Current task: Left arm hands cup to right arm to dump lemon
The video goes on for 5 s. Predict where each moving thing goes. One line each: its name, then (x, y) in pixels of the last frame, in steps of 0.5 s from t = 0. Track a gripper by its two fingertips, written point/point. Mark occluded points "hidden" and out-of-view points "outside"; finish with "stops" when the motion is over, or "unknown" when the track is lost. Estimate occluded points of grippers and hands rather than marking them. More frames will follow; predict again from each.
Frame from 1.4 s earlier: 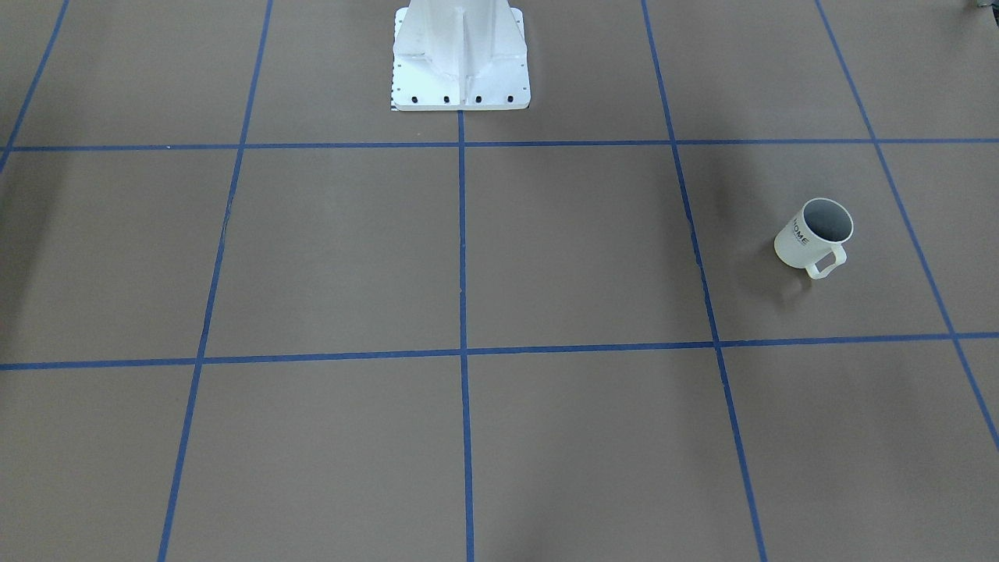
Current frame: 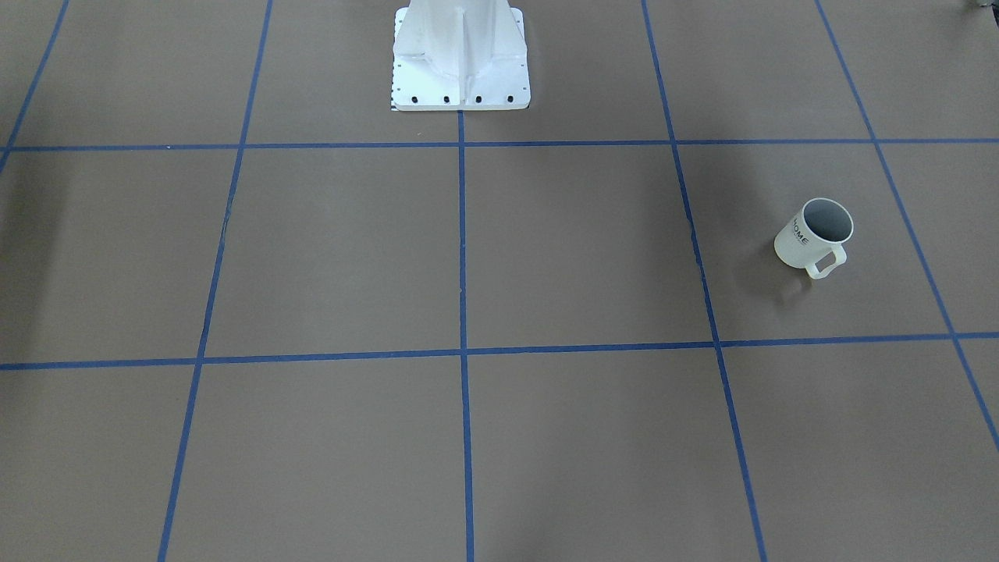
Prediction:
white mug: (813, 237) (813, 237) (813, 237) (813, 237) (811, 236) (805, 234) (800, 231) (779, 266) (756, 305) (725, 342) (635, 368)
robot's left gripper: outside (948, 202)/(891, 204) (904, 213)/(850, 215) (884, 220)/(832, 222) (870, 223)/(820, 224) (863, 235)/(823, 235) (829, 232)/(823, 231) (842, 229)/(840, 229) (829, 278)/(827, 279) (755, 326)/(752, 327) (657, 362)/(655, 363)
robot's right gripper: outside outside outside outside outside outside outside outside outside (171, 361)/(73, 404) (331, 333)/(257, 376)

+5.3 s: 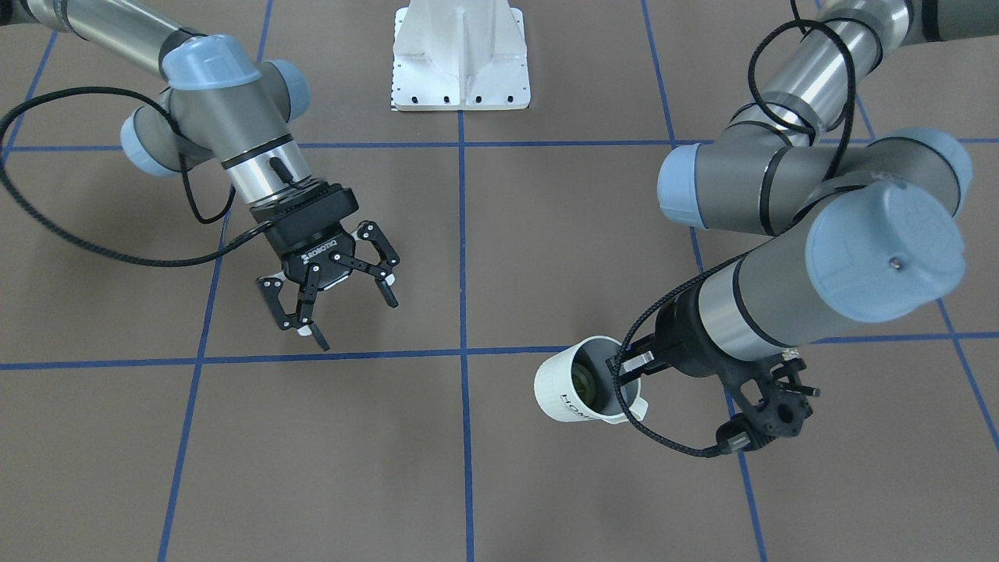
white mug: (585, 382) (560, 364) (534, 345) (515, 327) (504, 311) (499, 303) (495, 294) (490, 286) (486, 278) (484, 274) (481, 270)
yellow-green lemon: (581, 382) (556, 364) (531, 345) (512, 327) (501, 311) (496, 303) (491, 294) (487, 286) (483, 278) (480, 274) (477, 270)
robot's left gripper: (620, 369)/(618, 370) (582, 350)/(579, 351) (562, 337)/(559, 337) (549, 319)/(546, 320) (537, 307)/(534, 307) (533, 299)/(530, 299) (528, 291)/(525, 291) (522, 284)/(519, 285) (521, 274)/(518, 274) (517, 269)/(514, 269) (510, 262)/(507, 263)
robot's right gripper: (384, 309)/(320, 350) (462, 264)/(409, 299) (491, 254)/(440, 286) (494, 265)/(443, 296) stops

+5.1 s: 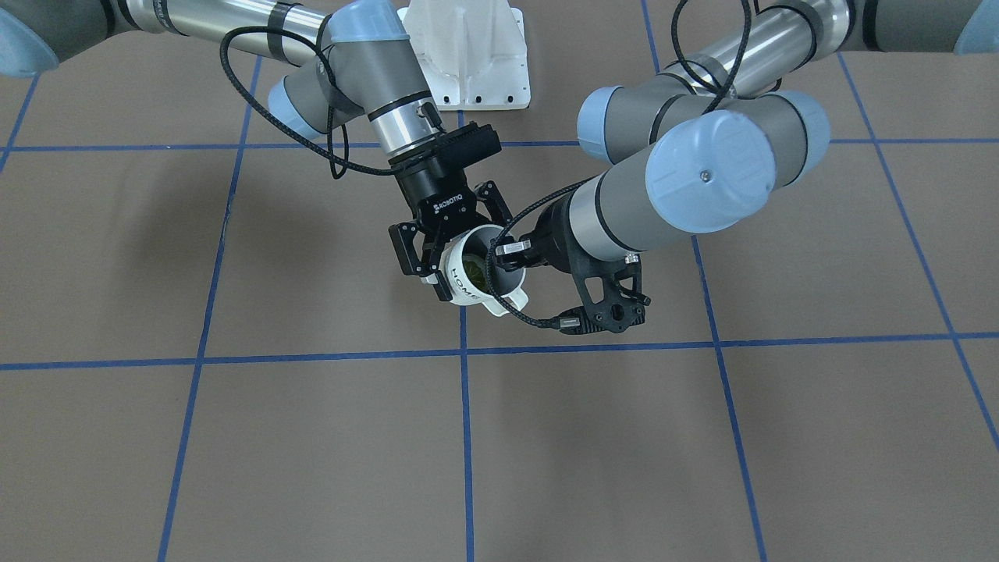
white mug: (481, 269) (444, 278) (407, 287) (279, 293) (145, 295) hidden hidden hidden hidden hidden hidden
yellow-green lemon: (476, 269) (439, 281) (402, 293) (282, 302) (158, 304) hidden hidden hidden hidden hidden hidden
robot's left gripper: (509, 260)/(506, 260) (518, 246)/(484, 247) (562, 258)/(498, 261) (638, 301)/(575, 313) (752, 358)/(690, 370) (804, 346)/(741, 349) (811, 341)/(748, 341) (808, 338)/(746, 337) (808, 338)/(745, 336) (804, 334)/(740, 332) (804, 331)/(739, 329)
robot's right gripper: (497, 271)/(446, 301) (494, 275)/(443, 303) (465, 285)/(412, 312) (319, 315)/(251, 339) (77, 287)/outside outside outside outside outside outside outside

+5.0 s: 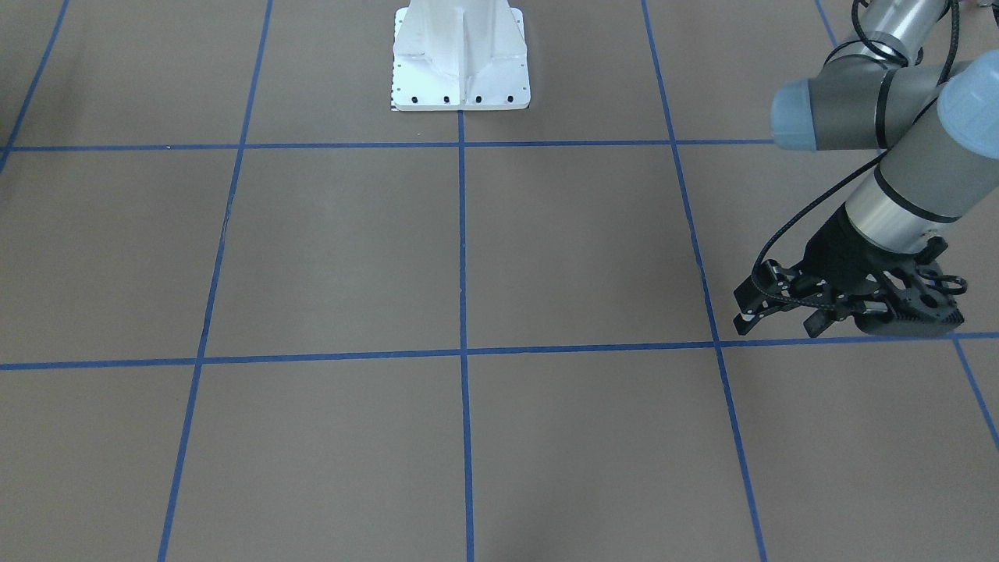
robot's left gripper: (804, 331)/(739, 329) (803, 331)/(739, 328) (799, 322)/(733, 320) (793, 316)/(725, 315) (793, 314)/(724, 314) (793, 315)/(724, 314) (792, 315)/(723, 314) (793, 314)/(724, 314) (794, 314)/(725, 314) (796, 314)/(728, 314) (800, 316)/(733, 317)

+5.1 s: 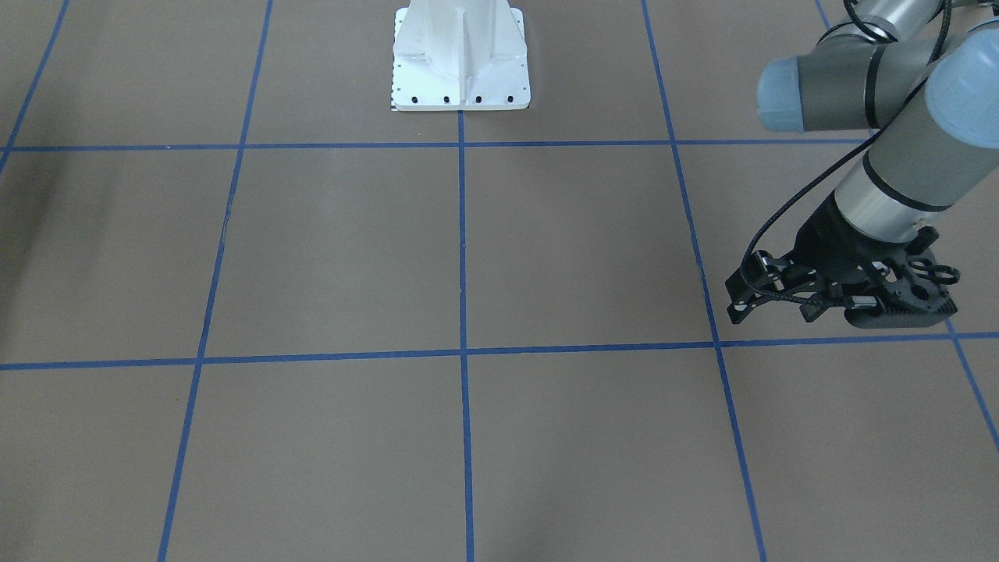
white mug: hidden hidden hidden hidden (358, 357) (428, 313) (485, 276) stops
robot's left gripper: (800, 316)/(734, 317) (800, 316)/(733, 317) (797, 316)/(731, 318) (776, 313)/(711, 317) (745, 299)/(682, 299) (661, 277)/(603, 276) (610, 259)/(550, 254) (581, 269)/(521, 265) (565, 268)/(510, 264) (551, 266)/(508, 264) (539, 268)/(505, 266)
robot's right gripper: outside outside (62, 449)/outside (301, 409)/(224, 433) (433, 338)/(372, 356) (496, 294)/(444, 306) stops

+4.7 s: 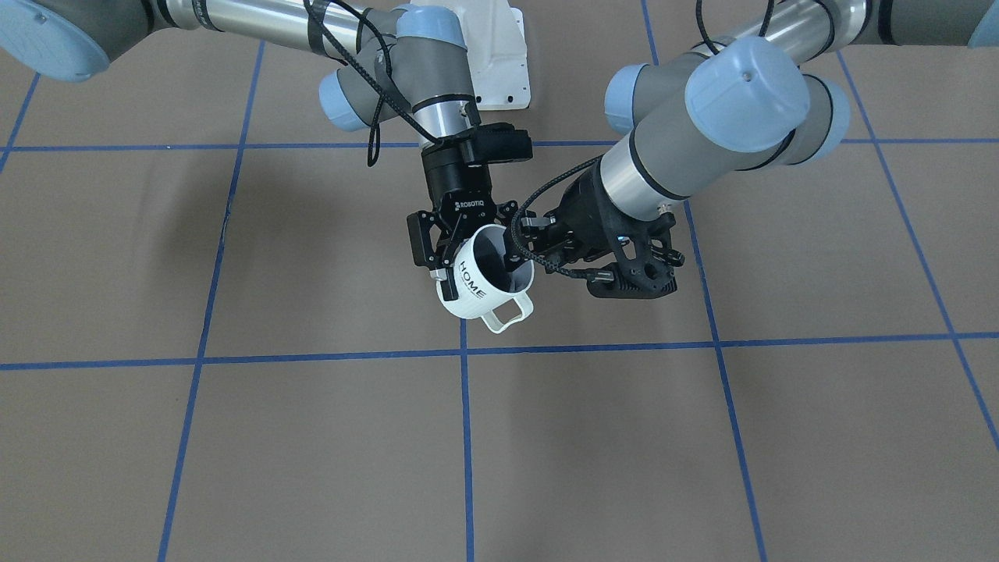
white mug: (485, 276) (485, 276) (485, 276) (483, 276) (543, 311) (633, 363) (718, 397) (778, 343) (839, 289) (860, 251) (819, 239)
robot's left gripper: (546, 268)/(508, 266) (535, 269)/(505, 267) (518, 268)/(515, 268) (516, 266)/(513, 266) (556, 286)/(554, 287) (627, 319)/(624, 320) (759, 390)/(756, 391) (857, 356)/(854, 357) (900, 282)/(897, 283) (886, 236)/(884, 236) (834, 226)/(832, 226)
robot's right gripper: (501, 290)/(450, 302) (501, 290)/(450, 302) (503, 288)/(448, 300) (504, 286)/(446, 299) (503, 285)/(445, 298) (503, 285)/(445, 298) (501, 295)/(439, 317) (457, 327)/(386, 357) (322, 319)/(236, 347) (127, 307)/(28, 335) (46, 261)/outside

